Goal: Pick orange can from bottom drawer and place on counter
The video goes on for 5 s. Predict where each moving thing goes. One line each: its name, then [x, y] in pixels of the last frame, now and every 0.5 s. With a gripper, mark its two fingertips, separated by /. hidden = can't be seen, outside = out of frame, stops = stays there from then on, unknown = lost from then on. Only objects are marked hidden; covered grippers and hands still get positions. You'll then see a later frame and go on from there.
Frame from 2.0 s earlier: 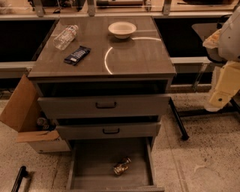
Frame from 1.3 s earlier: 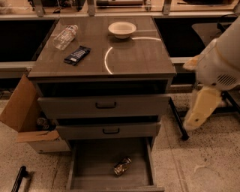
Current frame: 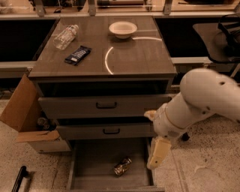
gripper with yellow fingers: [144, 114]/[150, 168] [137, 127]/[143, 177] [136, 134]/[142, 182] [138, 140]/[144, 184] [139, 147]/[144, 187] [136, 149]/[141, 187] [132, 149]/[138, 185] [124, 148]/[130, 181] [120, 149]/[126, 181] [117, 151]/[123, 181] [116, 152]/[122, 182]

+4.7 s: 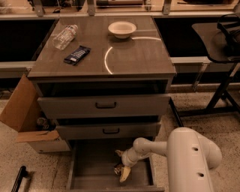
orange can: [122, 166] [122, 166] [122, 166] [122, 167] [121, 167] [126, 165] [132, 156] [136, 150] [139, 148] [146, 143] [163, 132]
gripper with yellow fingers: [116, 151]/[121, 181] [116, 153]/[122, 182] [117, 155]/[121, 181] [118, 159]/[121, 178] [118, 162]/[120, 176] [122, 158]/[126, 172] [127, 149]/[133, 164] [132, 142]/[137, 157] [134, 140]/[140, 155] [141, 135]/[147, 151] [157, 123]/[164, 142]

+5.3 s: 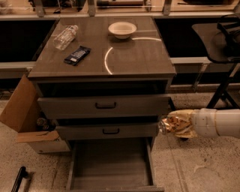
orange can: [174, 124] [175, 117] [177, 97] [180, 75] [183, 69] [178, 61] [170, 48] [158, 47] [147, 49] [141, 49] [138, 49]
gripper with yellow fingers: [168, 114]/[176, 135] [170, 107]/[176, 128] [171, 87]/[176, 108] [175, 65]/[178, 86] [181, 59]/[181, 80] [175, 51]/[176, 72] [165, 37]/[170, 58] [153, 36]/[158, 56] [141, 40]/[147, 57] [136, 40]/[141, 57] [133, 39]/[138, 56]

